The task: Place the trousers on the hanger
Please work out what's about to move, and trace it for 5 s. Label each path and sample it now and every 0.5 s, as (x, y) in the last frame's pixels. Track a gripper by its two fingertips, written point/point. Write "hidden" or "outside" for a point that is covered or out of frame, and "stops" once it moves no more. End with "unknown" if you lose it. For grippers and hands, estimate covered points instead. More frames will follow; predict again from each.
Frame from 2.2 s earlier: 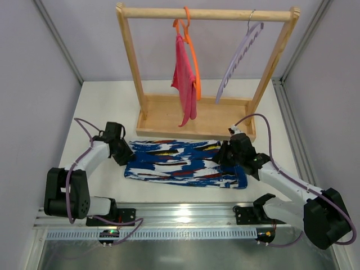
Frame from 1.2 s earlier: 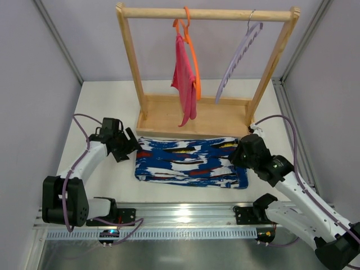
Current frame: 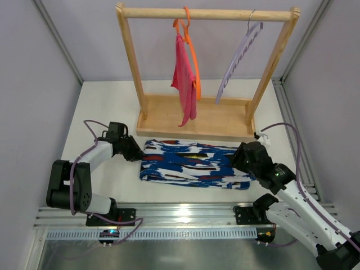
robot's left gripper: (144, 158)/(146, 156) (134, 158)/(142, 152) (151, 144)/(151, 144) (148, 150)/(148, 150) (145, 151)/(145, 151) (142, 150)/(142, 150) (136, 142)/(139, 140) (139, 166)/(141, 164) (142, 149)/(147, 146) (135, 149)/(138, 147) (138, 154)/(146, 149)
robot's right gripper: (230, 159)/(238, 163) (221, 166)/(227, 168) (172, 159)/(173, 158) (155, 181)/(157, 180) (132, 168)/(134, 166) (140, 181)/(141, 179) (163, 169)/(165, 168) (199, 184)/(201, 185) (216, 169)/(218, 170) (227, 178)/(230, 180) (214, 164)/(219, 165)

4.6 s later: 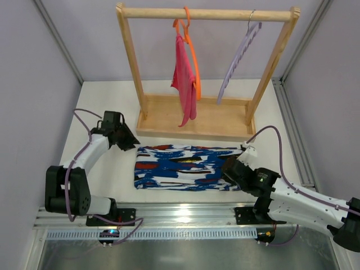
lilac hanger: (240, 57) (240, 57) (240, 57) (240, 57) (242, 57) (241, 57) (240, 57) (240, 56) (243, 56) (247, 67) (231, 106)
robot's left gripper: (136, 146)/(140, 143) (137, 163)/(146, 157) (135, 164)/(146, 156) (138, 154)/(149, 147) (142, 159)/(153, 153) (142, 161)/(152, 155) (143, 157)/(153, 150) (143, 154)/(153, 147) (145, 153)/(154, 146) (148, 153)/(157, 145) (150, 149)/(159, 143)
robot's right gripper: (222, 172)/(226, 173) (216, 172)/(221, 173) (223, 105)/(242, 113) (217, 68)/(240, 79) (228, 77)/(241, 81) (243, 79)/(254, 82) (245, 76)/(248, 76) (245, 71)/(248, 71) (252, 69)/(255, 69) (262, 84)/(264, 84) (239, 137)/(241, 137)

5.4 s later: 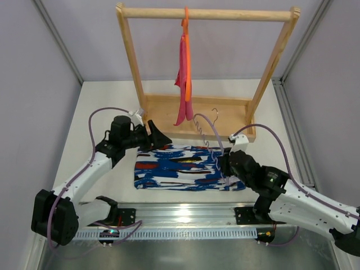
lilac hanger: (212, 145) (207, 152) (206, 153) (206, 154) (206, 167) (204, 174) (203, 176) (203, 177) (200, 177) (196, 183) (195, 183)
robot's left gripper: (164, 146)/(171, 141) (174, 151)/(181, 147) (170, 153)/(178, 149) (143, 156)/(156, 149) (133, 169)/(146, 160) (139, 171)/(143, 168) (141, 166)/(141, 166) (139, 167)/(139, 167) (136, 168)/(136, 168) (138, 168)/(138, 167) (147, 157)/(148, 157)
robot's right gripper: (219, 161)/(221, 161) (209, 165)/(215, 163) (204, 156)/(211, 154) (208, 145)/(209, 145) (211, 156)/(212, 156) (211, 169)/(212, 169) (209, 173)/(210, 173) (210, 173)/(211, 173) (207, 171)/(208, 171) (202, 177)/(203, 177) (201, 178)/(202, 178)

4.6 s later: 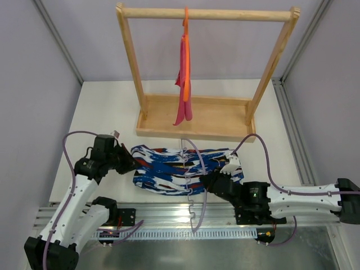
blue patterned trousers: (187, 170) (188, 168) (188, 168) (191, 167) (198, 170) (204, 171) stops
robot's left gripper: (141, 165)/(141, 165) (148, 157)/(148, 157) (145, 159)/(146, 159) (158, 156)/(158, 156) (188, 170)/(188, 170) (201, 175)/(205, 175) (186, 146)/(196, 145) (184, 161)/(184, 161) (197, 164)/(197, 164) (194, 158)/(195, 158) (184, 162)/(185, 162)

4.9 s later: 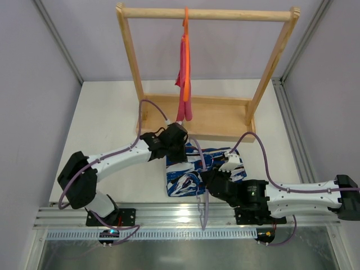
robot's left gripper: (186, 160)/(187, 160) (193, 178)/(193, 178) (201, 184)/(201, 184) (186, 168)/(186, 168) (196, 187)/(196, 187) (187, 174)/(194, 174) (189, 174)/(196, 175) (191, 176)/(199, 177) (194, 176)/(202, 176) (193, 176)/(201, 177) (192, 176)/(197, 176)
robot's right gripper: (202, 173)/(203, 173) (202, 173)/(203, 173) (201, 173)/(202, 173) (202, 172)/(203, 172) (201, 173)/(202, 173) (195, 172)/(199, 172) (196, 176)/(200, 176) (198, 180)/(202, 180) (203, 181)/(205, 181) (198, 182)/(199, 182) (197, 182)/(198, 182)

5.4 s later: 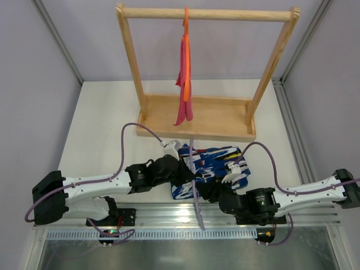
blue patterned trousers: (208, 171) (208, 171) (208, 171) (209, 172) (209, 171) (201, 173) (198, 174) (198, 174) (198, 172) (196, 170) (194, 167)
lilac hanger: (195, 183) (193, 183) (191, 183) (183, 183) (182, 183) (171, 183) (166, 183) (167, 183) (167, 182) (165, 180) (163, 178)
robot's left gripper: (193, 176)/(194, 176) (190, 176)/(191, 176) (188, 176)/(189, 175) (178, 174)/(180, 173) (177, 172)/(178, 172) (164, 170)/(165, 169) (156, 177)/(163, 175) (164, 178)/(165, 178) (157, 177)/(158, 177) (147, 176)/(148, 176) (151, 179)/(151, 179)
robot's right gripper: (196, 185)/(201, 184) (205, 160)/(218, 163) (194, 167)/(195, 167) (206, 179)/(206, 179) (212, 173)/(212, 173) (202, 176)/(202, 176) (192, 177)/(193, 177) (195, 179)/(196, 179) (198, 173)/(198, 173) (170, 164)/(170, 164) (203, 164)/(203, 164)

